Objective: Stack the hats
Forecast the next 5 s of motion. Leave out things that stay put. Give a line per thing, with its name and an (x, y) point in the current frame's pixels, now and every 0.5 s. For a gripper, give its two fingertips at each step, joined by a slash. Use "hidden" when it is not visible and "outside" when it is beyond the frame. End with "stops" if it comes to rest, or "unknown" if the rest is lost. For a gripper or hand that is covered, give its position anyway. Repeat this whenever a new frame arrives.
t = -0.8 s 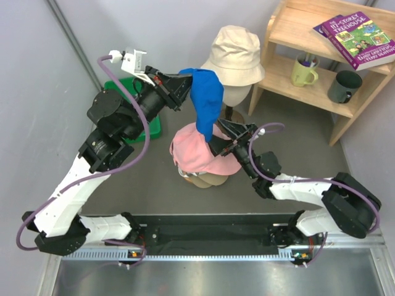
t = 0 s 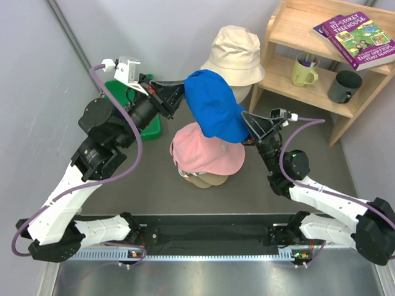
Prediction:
blue baseball cap: (214, 107) (218, 113) (220, 105) (190, 126) (178, 128) (198, 140) (209, 144) stops
robot's left gripper: (190, 82)/(190, 82) (183, 93)/(190, 96) (103, 93)/(136, 89) (78, 101)/(112, 90) (92, 96)/(125, 89) (98, 95)/(131, 87) (137, 106)/(166, 106) (142, 150)/(163, 145) (149, 154)/(167, 147) (151, 150)/(169, 142) (155, 153)/(172, 146)
robot's right gripper: (241, 111)/(229, 114) (240, 115)/(240, 115) (238, 100)/(238, 100) (196, 116)/(196, 116) (192, 117)/(192, 117) (223, 129)/(223, 129) (232, 138)/(232, 138) (233, 140)/(233, 140) (233, 141)/(233, 141) stops

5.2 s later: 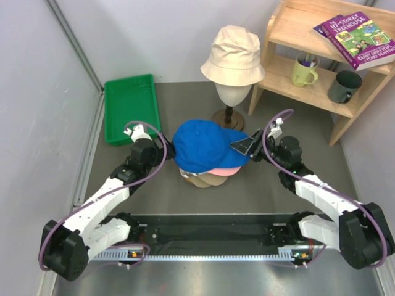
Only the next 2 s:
robot's left gripper: (157, 155)/(174, 147) (157, 155)/(174, 147) (151, 152)/(170, 144) (128, 157)/(148, 146) (121, 161)/(142, 150)
robot's right gripper: (231, 144)/(237, 148) (235, 143)/(248, 148) (246, 145)/(262, 151) (269, 139)/(289, 147) (279, 139)/(299, 148)

